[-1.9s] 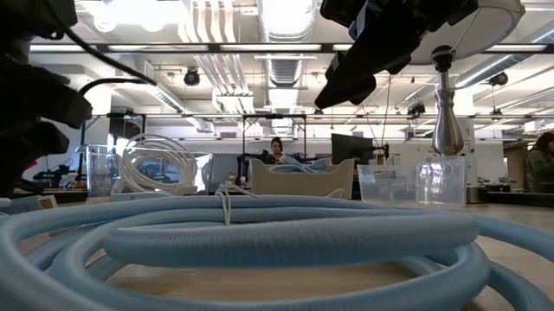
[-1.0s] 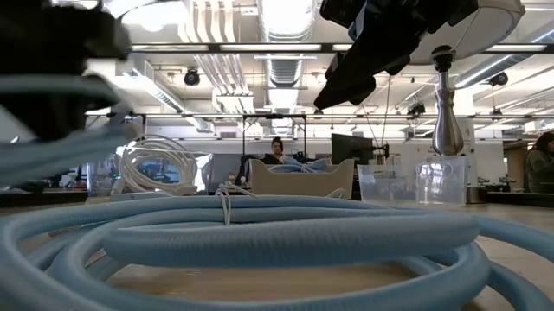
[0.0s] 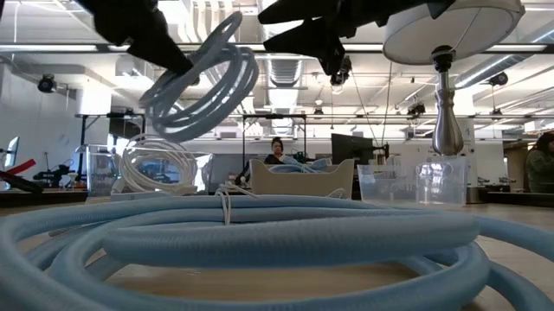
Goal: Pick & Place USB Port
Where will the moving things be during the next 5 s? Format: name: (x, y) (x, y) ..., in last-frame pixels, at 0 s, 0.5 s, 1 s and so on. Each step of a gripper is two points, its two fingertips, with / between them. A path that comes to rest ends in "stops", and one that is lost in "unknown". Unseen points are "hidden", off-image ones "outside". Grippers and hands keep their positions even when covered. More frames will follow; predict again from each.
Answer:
blue coiled cable: (201, 85) (226, 86) (241, 88) (249, 86) (256, 82) (267, 99) (278, 116) (287, 132) (297, 148) (300, 157) (301, 165)
robot's left gripper: (195, 70)/(196, 71) (210, 77)/(211, 79) (226, 63)/(228, 65) (238, 47)/(240, 47) (239, 47)/(241, 47) (238, 52)/(242, 53) (230, 68)/(235, 71) (228, 72)/(234, 75) stops
robot's right gripper: (261, 20)/(266, 44) (256, 13)/(261, 37) (262, 45)/(269, 62) (265, 53)/(272, 68) (268, 60)/(270, 62) (275, 75)/(276, 77) (287, 89)/(288, 90) (294, 97)/(295, 98) (304, 132)/(304, 133) (299, 145)/(300, 145) (305, 147)/(309, 148)

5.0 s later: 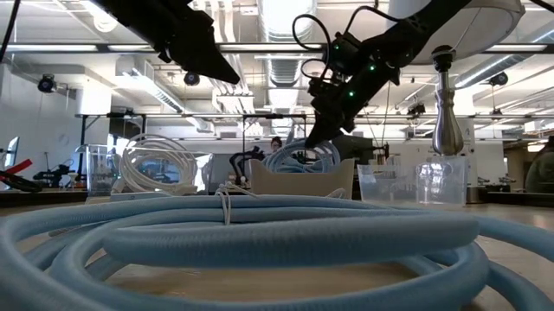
blue coiled cable: (270, 257) (270, 257) (270, 257) (270, 257) (270, 257) (257, 255) (194, 242) (175, 208) (225, 140) (268, 94) (289, 133)
robot's left gripper: (230, 75)/(237, 78) (231, 77)/(238, 81) (231, 78)/(238, 82) (240, 88)/(242, 79) (261, 98)/(254, 73) (258, 186)/(252, 169) (215, 238)/(206, 231) (204, 222)/(200, 222) (224, 87)/(222, 86) (259, 65)/(261, 66) (275, 115)/(277, 116)
robot's right gripper: (305, 147)/(309, 148) (308, 144)/(312, 142) (298, 132)/(303, 132) (284, 124)/(288, 126) (283, 118)/(284, 121) (286, 122)/(286, 123) (287, 123)/(285, 123) (302, 126)/(300, 128) (358, 91)/(356, 100) (395, 128)/(392, 139) (390, 141)/(387, 151)

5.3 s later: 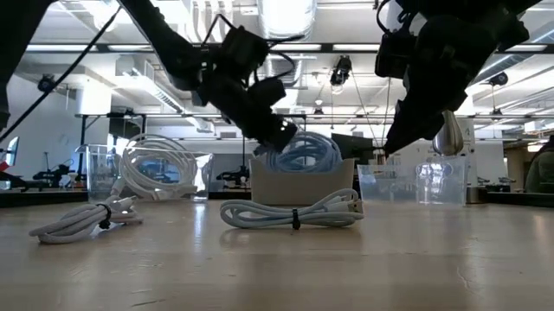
pale blue bundled USB cable: (293, 213) (293, 213) (293, 213) (293, 213) (293, 213) (293, 213) (293, 213) (293, 213) (298, 198) (334, 132) (365, 114)
robot's left gripper: (277, 141)/(280, 142) (274, 147)/(278, 150) (271, 140)/(279, 147) (272, 113)/(282, 118) (277, 97)/(281, 92) (272, 109)/(275, 103) stops
robot's right gripper: (389, 140)/(386, 150) (390, 140)/(386, 150) (380, 131)/(374, 141) (344, 110)/(340, 122) (319, 167)/(313, 174) (312, 186)/(307, 191) (326, 185)/(315, 192) (328, 233)/(317, 231) (327, 212)/(323, 212) (355, 133)/(352, 134) (393, 94)/(393, 93)

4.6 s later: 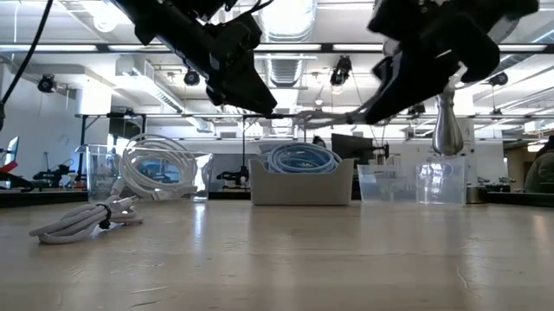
pale blue bundled USB cable: (343, 117) (370, 113) (392, 124) (404, 156) (411, 180) (412, 190) stops
robot's left gripper: (270, 111)/(274, 105) (270, 111)/(274, 105) (270, 111)/(274, 105) (270, 111)/(274, 105) (270, 111)/(274, 105) (270, 111)/(274, 105) (270, 111)/(274, 105) (270, 111)/(274, 105) (269, 111)/(274, 105) (269, 112)/(275, 104) (280, 98)/(285, 90)
robot's right gripper: (367, 121)/(364, 121) (396, 97)/(397, 96) (400, 133)/(402, 132) (410, 172)/(412, 170) (413, 184)/(417, 180) (412, 184)/(418, 178) (394, 167)/(402, 161) (387, 132)/(394, 130) (465, 140)/(471, 141) outside outside

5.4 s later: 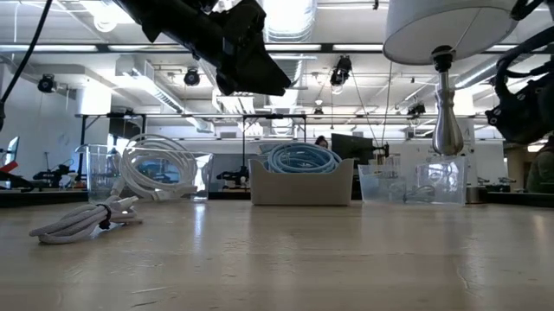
white bundled USB cable: hidden (524, 189) (443, 116) (415, 127) (410, 175) (412, 182) stops
robot's left gripper: (283, 92)/(288, 85) (283, 93)/(288, 85) (282, 93)/(287, 86) (282, 94)/(287, 86) (281, 94)/(287, 87) (279, 97)/(285, 90) (279, 98)/(284, 90) (255, 119)/(257, 111) (198, 135)/(201, 121) (142, 136)/(152, 119) (116, 148)/(133, 131)
robot's right gripper: outside outside (434, 112)/(438, 112) (410, 131)/(414, 131) (411, 179)/(414, 177) (412, 184)/(417, 182) (404, 181)/(414, 179) (388, 147)/(396, 148) (385, 126)/(392, 128) (386, 135)/(393, 136) (389, 138)/(394, 138)

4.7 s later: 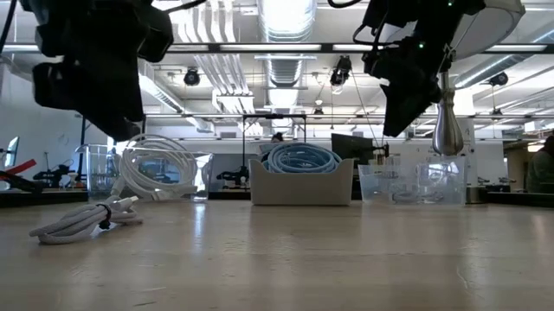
pinkish-gray bundled USB cable: (87, 220) (87, 220) (121, 206) (177, 182) (233, 158) (278, 123) (320, 86) (327, 60) (325, 49) (330, 52) (336, 58)
robot's left gripper: (128, 133)/(141, 115) (99, 175)/(117, 163) (95, 210)/(115, 204) (127, 214)/(136, 212) (232, 165)/(234, 164) (321, 88)/(321, 86) (324, 84)/(325, 82) (336, 56)/(336, 54) (341, 42)/(341, 39) (342, 41)/(342, 39) (340, 47)/(340, 45)
robot's right gripper: (387, 135)/(393, 136) (390, 138)/(395, 138) (389, 138)/(395, 138) (380, 135)/(385, 136) (371, 112)/(372, 115) (390, 82)/(390, 88) (371, 87)/(372, 96) (334, 74)/(337, 86) (308, 55)/(312, 66) (320, 70)/(321, 72) (332, 76)/(332, 78)

